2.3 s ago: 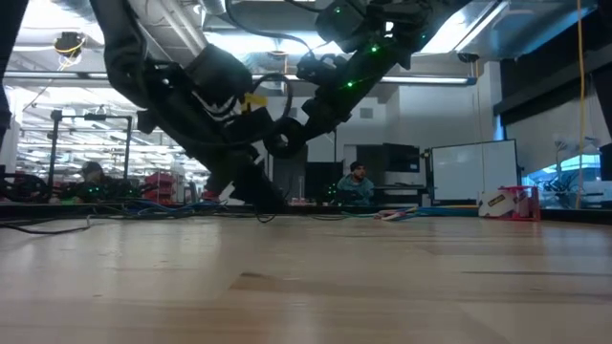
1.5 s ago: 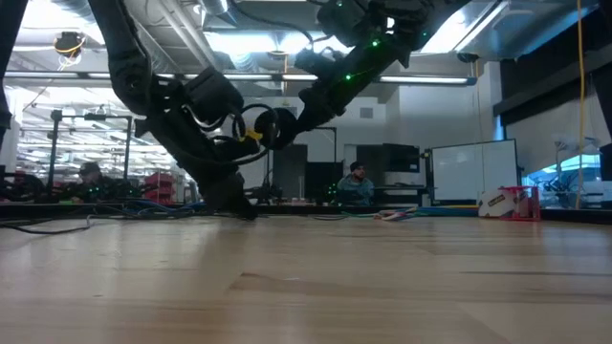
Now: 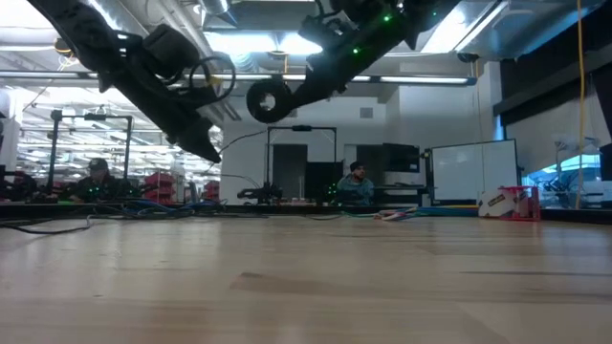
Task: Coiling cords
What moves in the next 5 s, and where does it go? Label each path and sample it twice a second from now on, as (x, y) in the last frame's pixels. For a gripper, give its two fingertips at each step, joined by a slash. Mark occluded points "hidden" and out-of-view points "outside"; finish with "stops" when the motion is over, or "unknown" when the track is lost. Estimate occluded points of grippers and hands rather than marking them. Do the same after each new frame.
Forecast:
black spool: (270, 100) (284, 137) (274, 135) (268, 122) (257, 104) (271, 88) (288, 61) (305, 28) (319, 10) (318, 28) (305, 70)
thin black cord: (260, 178) (267, 177) (272, 173) (274, 174) (276, 174) (276, 169) (277, 157) (280, 142) (304, 130) (331, 134) (320, 155)
robot's left gripper: (218, 162)/(218, 162) (239, 110)/(239, 110) (259, 126)/(259, 126) (263, 113)/(263, 113) (276, 140)/(276, 140) (268, 150)/(268, 150) (265, 155)/(265, 155) (265, 155)/(265, 155) (261, 160)/(261, 160) (254, 160)/(254, 160) (250, 104)/(252, 103)
robot's right gripper: (287, 107)/(287, 107) (303, 144)/(303, 143) (292, 139)/(292, 139) (284, 124)/(284, 124) (271, 109)/(271, 109) (289, 91)/(289, 91) (303, 64)/(303, 64) (324, 28)/(324, 28) outside (334, 35)/(334, 35) (323, 76)/(323, 76)

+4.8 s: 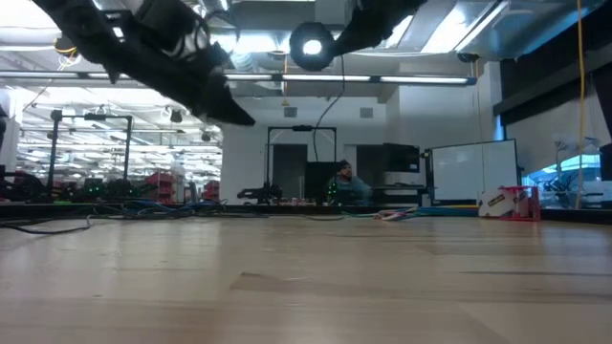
black spool: (312, 47) (295, 104) (279, 161) (273, 178) (271, 182) (272, 182) stops
thin black cord: (323, 144) (315, 171) (308, 197) (301, 204) stops
robot's left gripper: (251, 125)/(254, 125) (254, 94)/(254, 93) (261, 145)/(258, 144) (264, 171)/(262, 171) stops
robot's right gripper: (328, 56)/(328, 56) (310, 110)/(310, 110) (294, 164)/(294, 164) (289, 176)/(289, 176) (289, 176)/(289, 176) (321, 126)/(321, 127) (305, 131)/(307, 135) (308, 147)/(312, 148) stops

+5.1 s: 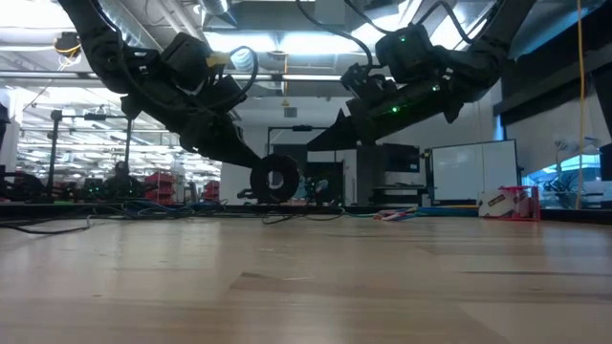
black spool: (274, 179) (287, 160) (290, 151) (291, 145) (290, 144) (291, 132) (295, 100) (298, 68) (299, 57) stops
thin black cord: (298, 204) (308, 194) (311, 186) (314, 181) (315, 180) (317, 173) (317, 159) (318, 145) (319, 140) (315, 140) (307, 140)
robot's left gripper: (264, 170)/(264, 170) (275, 153)/(275, 153) (282, 140)/(282, 140) (285, 133)/(285, 133) (286, 131)/(286, 131) (269, 114)/(269, 114) (260, 101)/(259, 98) (287, 106)/(290, 102) (319, 126)/(325, 121) (314, 136)/(321, 133) (311, 145)/(313, 145)
robot's right gripper: (308, 147)/(312, 148) (300, 125)/(305, 128) (298, 124)/(299, 128) (300, 130)/(300, 131) (300, 132)/(300, 132) (303, 114)/(303, 114) (311, 56)/(311, 56) (311, 45)/(311, 45) stops

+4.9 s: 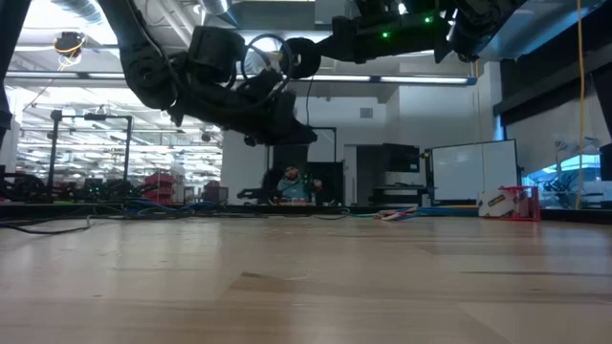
black spool: (299, 58) (299, 58) (298, 64) (301, 75) (291, 85) (283, 91) (281, 84) (286, 64) (299, 33) (312, 41) (299, 62)
thin black cord: (310, 140) (297, 141) (260, 150) (259, 140) (264, 147) (269, 153) (272, 155) (276, 148) (285, 133) (281, 129) (274, 122)
robot's left gripper: (312, 141)/(316, 140) (295, 155)/(295, 155) (263, 118)/(263, 118) (249, 67)/(250, 67) (276, 54)/(276, 53) (299, 83)/(300, 83) (305, 102)/(305, 102) (299, 119)/(299, 119) (298, 120)/(299, 120) (280, 114)/(281, 114) (257, 56)/(257, 56)
robot's right gripper: (311, 49)/(311, 49) (310, 49)/(311, 49) (310, 54)/(310, 55) (312, 65)/(312, 65) (302, 84)/(302, 84) (293, 82)/(293, 82) (291, 72)/(291, 72) (298, 51)/(298, 51) (312, 23)/(313, 23) (321, 31)/(321, 31) (313, 60)/(313, 60)

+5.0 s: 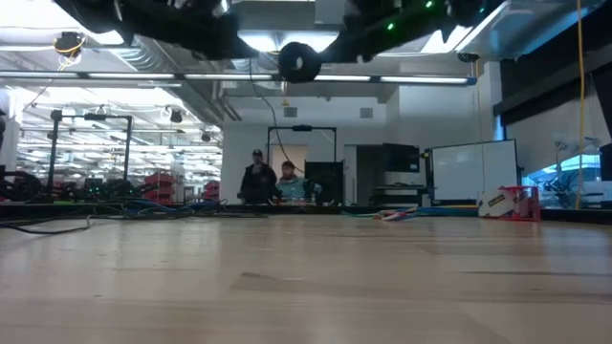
black spool: (299, 62) (290, 72) (280, 82) (275, 87) (275, 83) (273, 78) (270, 70) (267, 56) (270, 39) (277, 20) hidden
thin black cord: (274, 122) (274, 129) (274, 136) (274, 138) (277, 135) (282, 135) (286, 134) (287, 131) (291, 123) (286, 110) (283, 101)
robot's left gripper: (257, 56)/(257, 56) (262, 51)/(262, 51) (265, 72)/(265, 72) (257, 66)/(257, 66) (258, 52)/(259, 51) (276, 49)/(277, 49) (286, 70)/(286, 70) (284, 78)/(284, 78) (282, 87)/(283, 87) stops
robot's right gripper: (313, 60)/(313, 60) (290, 83)/(290, 83) (288, 86)/(288, 86) (292, 84)/(292, 84) (291, 82)/(291, 82) (287, 80)/(287, 80) (284, 67)/(284, 67) (282, 53)/(282, 53) (287, 40)/(287, 40) (293, 20)/(294, 20) (290, 1)/(290, 1)

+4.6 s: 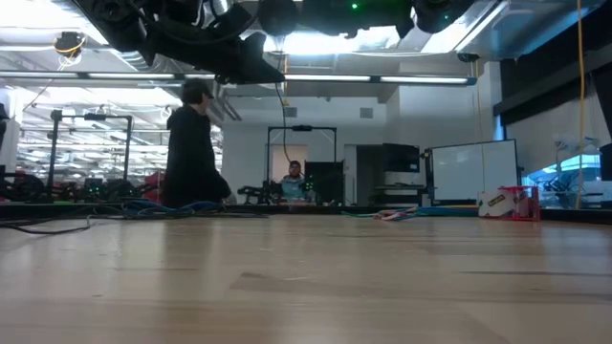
black spool: (278, 16) hidden hidden hidden hidden (283, 71) (275, 78) (270, 65) (273, 47) (273, 36) (273, 27)
thin black cord: (285, 107) (283, 99) (279, 97) (274, 103) (269, 109) (267, 114) (272, 117) (287, 117) (285, 112) (286, 108) (286, 105)
robot's left gripper: (282, 86)/(283, 86) (282, 87)/(283, 87) (280, 92)/(280, 92) (262, 100)/(262, 100) (244, 72)/(245, 72) (248, 54)/(248, 54) (270, 59)/(270, 59) (287, 77)/(287, 77) (285, 80)/(286, 80) (287, 62)/(287, 62) (285, 78)/(285, 78)
robot's right gripper: (294, 16)/(294, 16) outside outside outside (304, 31)/(304, 32) (301, 78)/(301, 78) (291, 76)/(291, 76) (283, 65)/(284, 65) (285, 40)/(285, 40) (278, 28)/(279, 28) (290, 17)/(290, 18)

